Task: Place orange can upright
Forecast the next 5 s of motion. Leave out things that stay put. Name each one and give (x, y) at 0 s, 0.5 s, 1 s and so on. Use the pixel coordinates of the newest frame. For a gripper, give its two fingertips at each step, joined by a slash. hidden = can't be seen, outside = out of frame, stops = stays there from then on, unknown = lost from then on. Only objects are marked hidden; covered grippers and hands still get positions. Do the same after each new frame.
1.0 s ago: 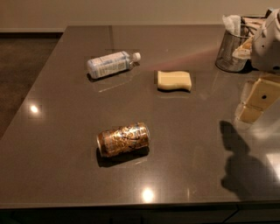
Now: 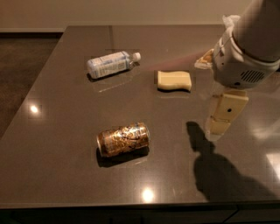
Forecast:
orange can: (123, 140) (123, 140) (123, 140) (123, 140) (123, 140) (124, 138) (126, 134) (129, 119) (130, 100) (131, 93) (132, 90)
robot gripper: (212, 138)/(196, 66) (185, 153)/(159, 80) (166, 163)/(139, 92) (151, 170)/(128, 103) (136, 177)/(116, 114) (129, 166)/(117, 121) (126, 152)/(122, 124) (127, 134)/(126, 107) (126, 113)/(124, 89) (125, 105)/(124, 82) (125, 101)/(126, 80)

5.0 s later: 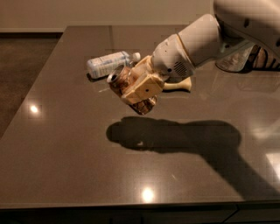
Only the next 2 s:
orange can: (132, 90) (135, 90) (141, 90) (147, 91) (154, 91)
robot gripper: (125, 101)/(126, 80) (126, 99)/(131, 78) (131, 98)/(137, 78) (138, 97)/(144, 78) (145, 97)/(151, 79)

